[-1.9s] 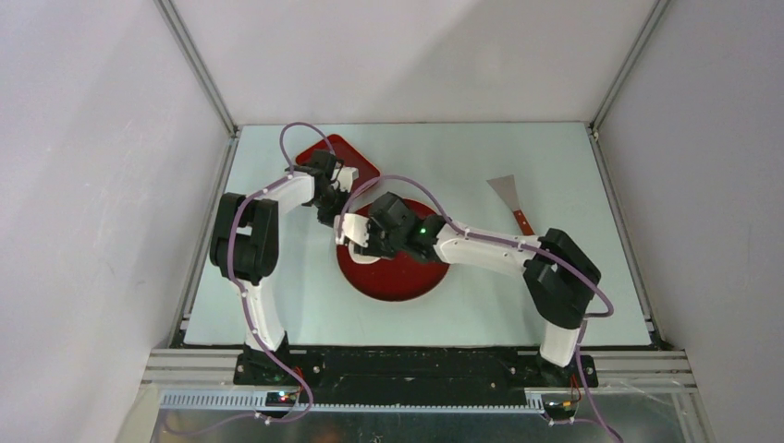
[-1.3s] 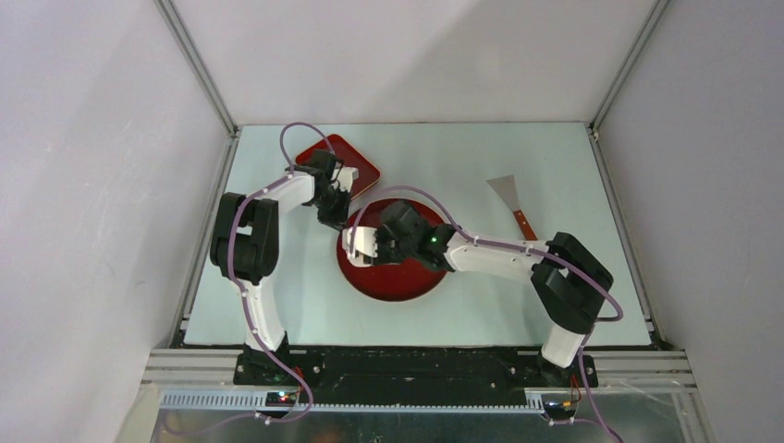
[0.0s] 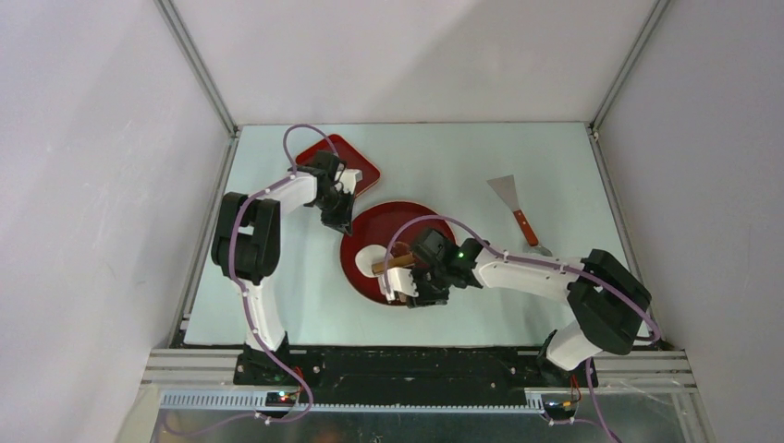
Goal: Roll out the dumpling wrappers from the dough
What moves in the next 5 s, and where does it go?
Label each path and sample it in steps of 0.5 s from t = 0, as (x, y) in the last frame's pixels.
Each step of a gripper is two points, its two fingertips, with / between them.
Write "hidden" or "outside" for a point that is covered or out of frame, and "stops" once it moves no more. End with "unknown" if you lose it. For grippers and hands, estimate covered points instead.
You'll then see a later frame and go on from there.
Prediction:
wooden roller: (399, 273) (402, 264) (405, 256) (417, 232) (426, 229) (430, 226) (433, 223) (432, 221) (423, 216) (393, 217) (371, 234)
left gripper: (347, 235)/(352, 233) (345, 226)/(356, 228) (344, 217)/(360, 224) (366, 223)/(385, 227) (396, 244)/(414, 245) (404, 249)/(424, 251) (406, 249)/(425, 252) (402, 247)/(422, 251) (377, 234)/(399, 234) (331, 209)/(350, 206) (331, 224)/(345, 228)
right gripper: (403, 291)/(414, 288) (408, 269)/(420, 271) (413, 246)/(426, 255) (422, 232)/(432, 244) (428, 228)/(435, 241) (433, 222)/(437, 236) (436, 215)/(438, 229) (434, 211)/(436, 224) (423, 206)/(428, 219) (392, 208)/(403, 216) (365, 225)/(379, 229)

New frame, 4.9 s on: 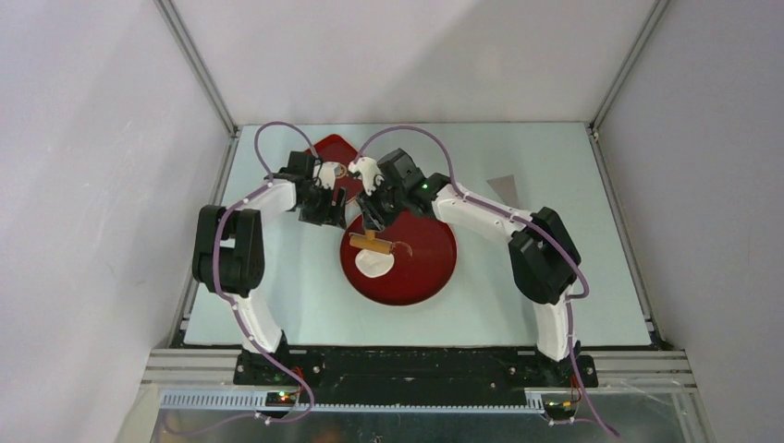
white dough: (374, 261) (374, 263) (375, 265) (375, 266) (377, 266) (381, 266) (381, 266) (380, 265) (376, 260) (377, 242) (377, 242)
wooden roller: (371, 233) (371, 239) (371, 246) (370, 253) (376, 252) (389, 239) (393, 212) (384, 253) (382, 250) (392, 224) (402, 217)
right gripper: (365, 224)/(379, 228) (367, 231)/(382, 235) (368, 239)/(383, 243) (366, 247)/(381, 251) (374, 243)/(390, 249) (393, 224)/(408, 234) (390, 208)/(405, 220) (379, 240)/(396, 248) (378, 237)/(394, 245) (388, 218)/(402, 225) (396, 211)/(411, 218)

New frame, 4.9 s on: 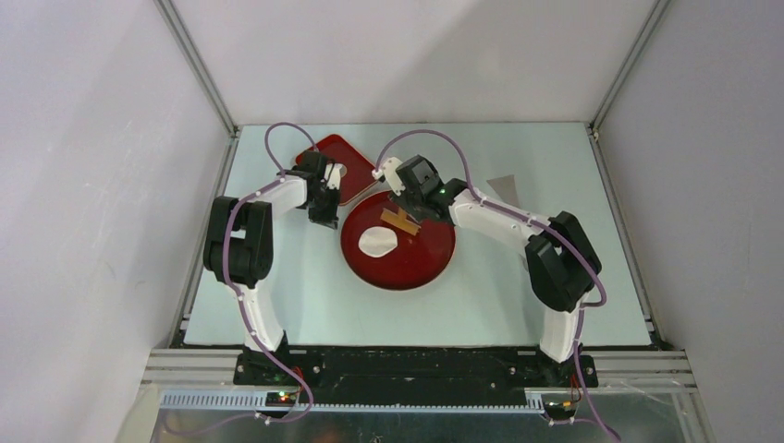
round red plate: (398, 240) (398, 240) (398, 240) (398, 240) (398, 240) (398, 240) (398, 240) (405, 242) (415, 245) stops
white dough: (377, 242) (377, 242) (377, 242) (377, 242) (377, 242) (377, 242) (377, 242) (383, 246) (392, 251) stops
wooden roller: (403, 213) (399, 226) (392, 225) (386, 237) (387, 250) (389, 256) (390, 261) (393, 247) (399, 220) (401, 227) (407, 230)
left gripper: (331, 228)/(337, 228) (331, 228)/(337, 228) (331, 228)/(337, 228) (331, 228)/(337, 228) (331, 228)/(337, 228) (331, 228)/(337, 228) (331, 228)/(337, 228) (335, 219)/(346, 218) (347, 208)/(366, 203) (370, 225)/(393, 221) (372, 231)/(395, 229)
right gripper: (398, 207)/(412, 214) (392, 223)/(408, 229) (385, 222)/(402, 229) (378, 243)/(395, 247) (381, 258)/(400, 262) (384, 265)/(403, 269) (388, 271)/(406, 276) (397, 256)/(412, 264) (410, 225)/(419, 239) (413, 221)/(419, 236) (417, 220)/(421, 236)

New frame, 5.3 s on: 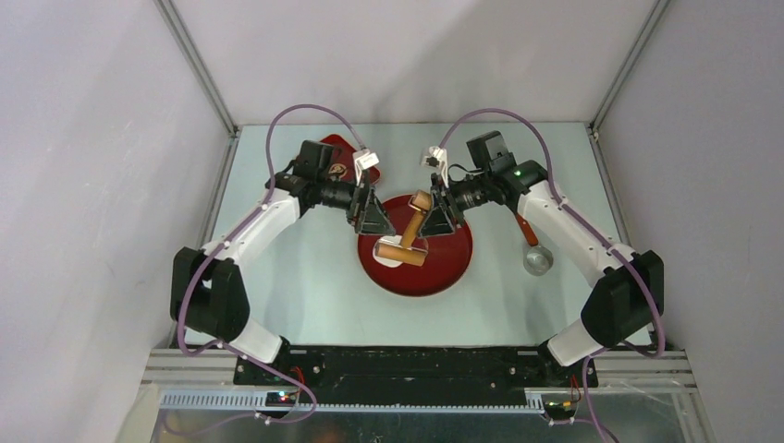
wooden roller: (409, 231) (406, 224) (406, 221) (403, 223) (400, 225) (398, 225) (396, 222) (393, 219) (399, 222) (400, 232) (404, 236)
left gripper: (372, 234)/(396, 234) (389, 241)/(407, 241) (390, 239)/(407, 240) (389, 241)/(405, 242) (388, 244)/(404, 244) (386, 243)/(401, 243) (383, 240)/(399, 240) (381, 236)/(396, 236) (384, 240)/(400, 241) (384, 248)/(402, 251) (376, 244)/(396, 246)
right gripper: (419, 219)/(423, 236) (415, 212)/(416, 228) (413, 207)/(412, 222) (408, 207)/(407, 221) (402, 207)/(402, 219) (401, 207)/(402, 221) (401, 207)/(405, 225) (401, 207)/(408, 229) (422, 195)/(423, 214) (413, 212)/(417, 230) (411, 220)/(418, 236)

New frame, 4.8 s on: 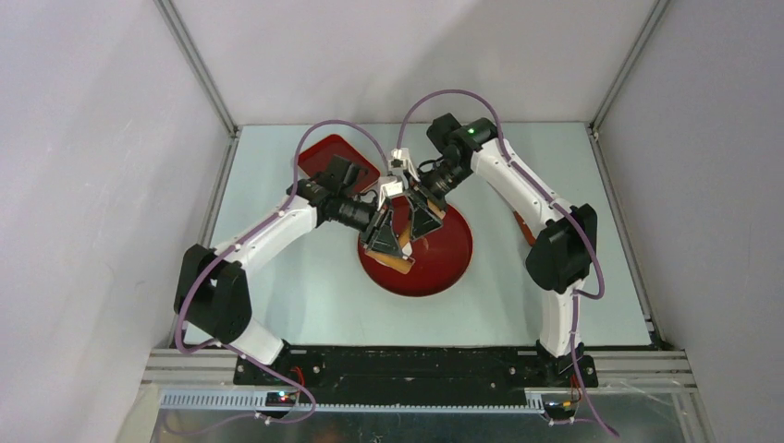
wooden roller: (401, 237) (408, 234) (416, 231) (392, 241) hidden hidden hidden hidden (409, 248) stops
left gripper: (385, 252)/(403, 256) (368, 236)/(389, 236) (352, 221)/(374, 217) (345, 219)/(359, 217) (349, 222)/(358, 220) (352, 224)/(359, 222) (355, 225)/(361, 223) stops
right gripper: (408, 220)/(414, 239) (413, 220)/(422, 234) (419, 220)/(430, 229) (385, 240)/(401, 243) (380, 250)/(395, 253) (378, 257)/(393, 259) (380, 260)/(394, 263) (384, 267)/(399, 270) (388, 275)/(403, 276) (389, 279)/(404, 280) (392, 282)/(406, 284)

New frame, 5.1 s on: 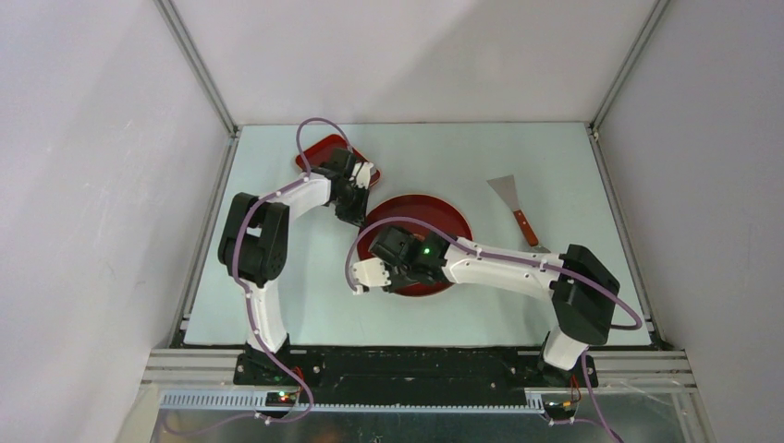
white dough: hidden hidden (394, 263) (393, 261) (392, 259) (391, 256) hidden hidden hidden hidden (403, 246)
wooden roller: (412, 248) (414, 251) (424, 262) (421, 253) (405, 246) hidden hidden (397, 244) (398, 245) hidden hidden
right gripper: (392, 283)/(407, 284) (399, 286)/(413, 286) (413, 279)/(429, 277) (410, 261)/(426, 259) (387, 257)/(403, 257) (377, 259)/(393, 260) (379, 257)/(395, 260) (383, 264)/(399, 267) (387, 272)/(402, 275) (391, 267)/(407, 270) (397, 250)/(413, 252)

